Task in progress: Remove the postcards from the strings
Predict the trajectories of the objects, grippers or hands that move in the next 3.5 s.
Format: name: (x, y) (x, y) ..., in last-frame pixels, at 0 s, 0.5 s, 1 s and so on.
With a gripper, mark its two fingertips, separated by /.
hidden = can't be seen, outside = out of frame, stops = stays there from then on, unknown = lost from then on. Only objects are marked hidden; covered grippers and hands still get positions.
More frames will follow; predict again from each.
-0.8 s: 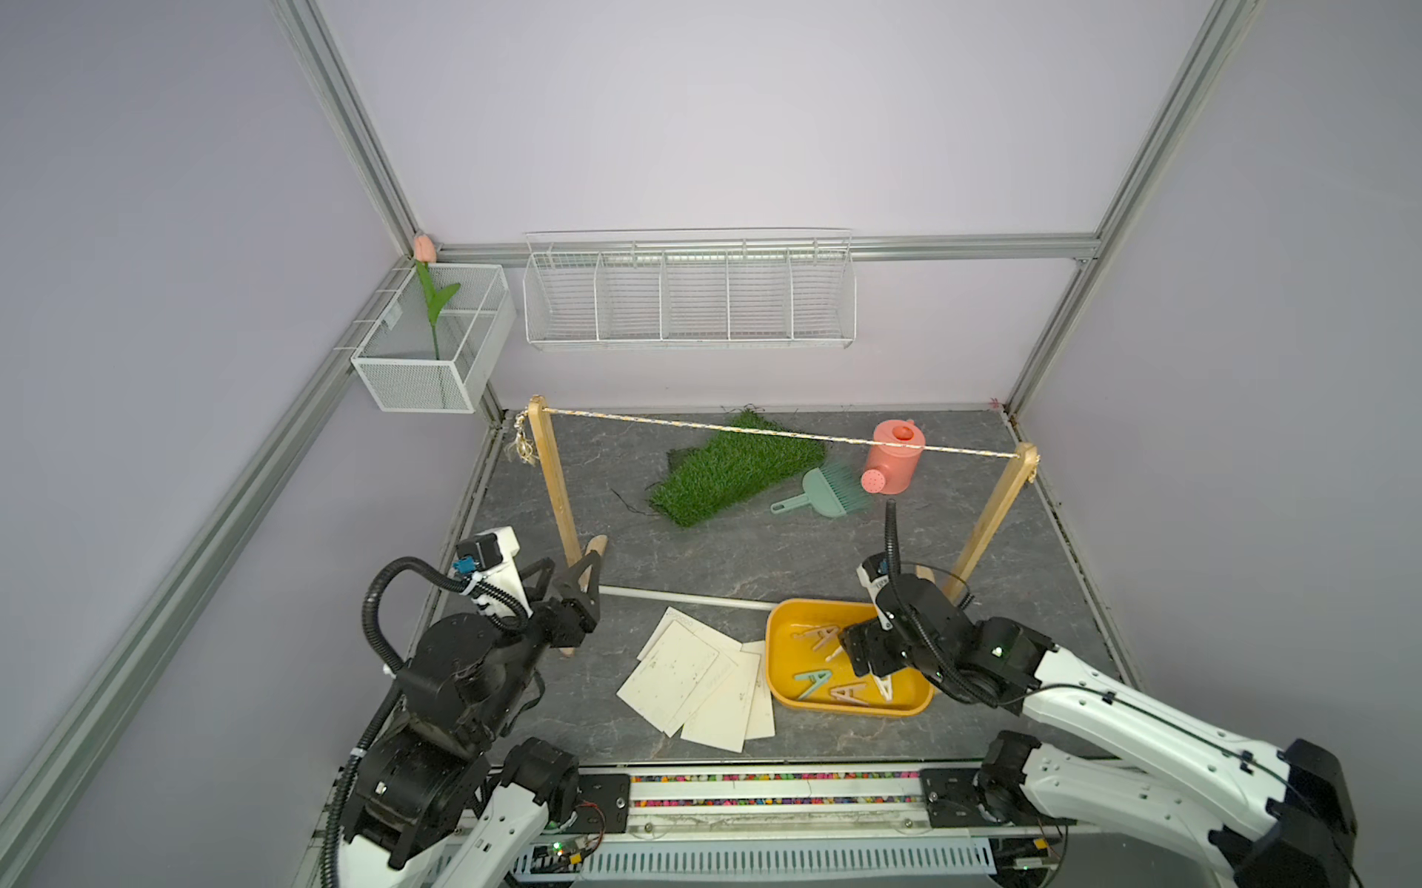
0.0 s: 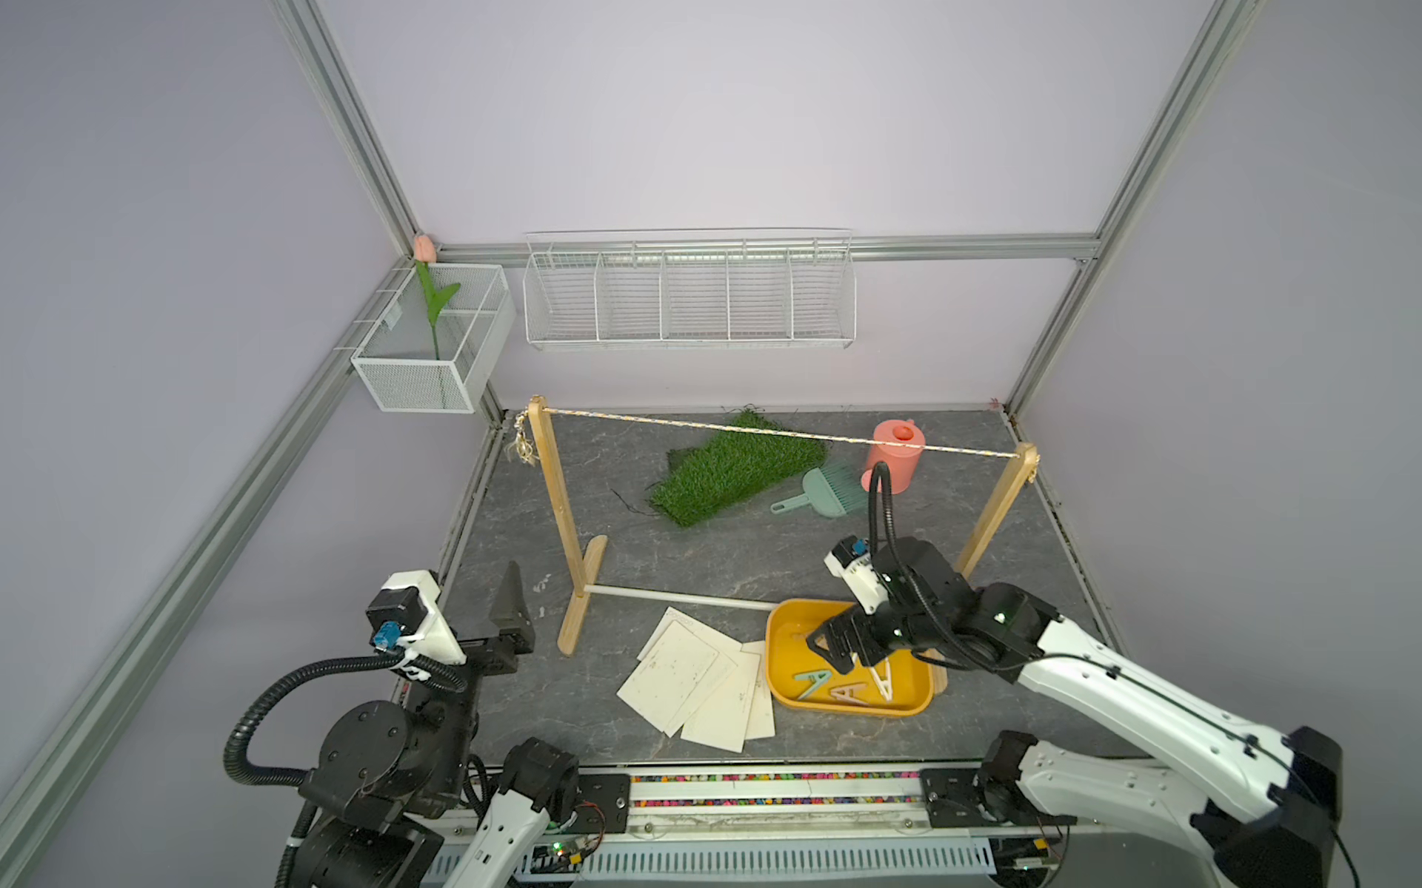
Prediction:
wooden rack with string: (773, 537) (773, 537) (773, 537) (773, 537) (773, 537) (763, 537) (738, 536) (712, 535)
yellow tray of clothespins: (849, 657) (849, 657) (849, 657) (849, 657) (849, 657) (844, 656) (832, 654) (820, 651)
robot's left gripper: (438, 570)/(515, 562) (592, 532)/(645, 557) (658, 528)/(699, 553) (665, 524)/(705, 549) (659, 511)/(703, 531) (605, 508)/(650, 506) (549, 513)/(597, 507) (546, 527)/(592, 521)
robot's right gripper: (808, 642)/(851, 616) (955, 681)/(1015, 694) (1010, 603)/(1079, 623) (1039, 525)/(1114, 549) (1059, 479)/(1091, 522) (1019, 536)/(1068, 574) (928, 541)/(983, 547) (914, 532)/(966, 528)

